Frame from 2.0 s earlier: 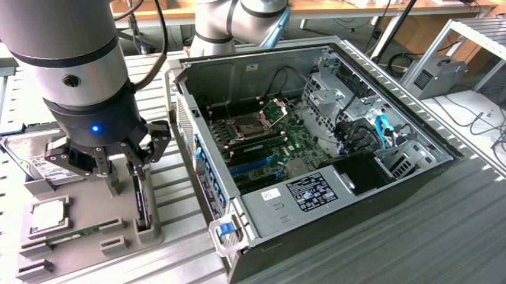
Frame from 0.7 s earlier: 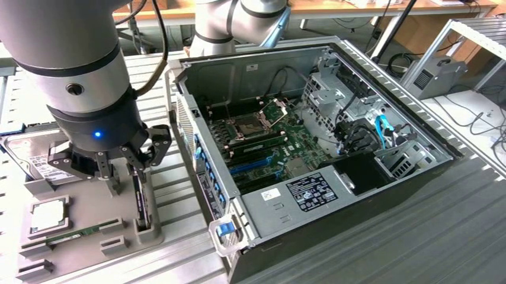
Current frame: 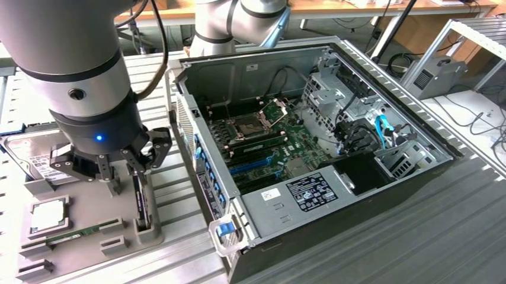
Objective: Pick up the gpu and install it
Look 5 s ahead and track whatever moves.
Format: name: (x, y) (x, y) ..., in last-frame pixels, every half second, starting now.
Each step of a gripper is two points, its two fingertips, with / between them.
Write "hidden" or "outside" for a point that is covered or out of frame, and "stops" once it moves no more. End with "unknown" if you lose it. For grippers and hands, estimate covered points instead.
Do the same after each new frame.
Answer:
gripper: (191, 164)/(171, 166) (191, 165)/(171, 167) (191, 166)/(171, 168) (191, 167)/(171, 170) (191, 168)/(171, 171) (191, 170)/(172, 172) (191, 171)/(172, 173) (192, 172)/(172, 174) stops

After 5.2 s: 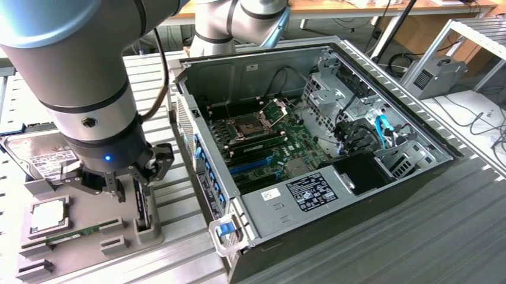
gripper: (192, 175)/(173, 178) (192, 176)/(173, 179) (192, 177)/(173, 179) (192, 178)/(173, 180) (192, 179)/(173, 181) (192, 180)/(174, 182) (193, 182)/(174, 184) (193, 185)/(175, 187) stops

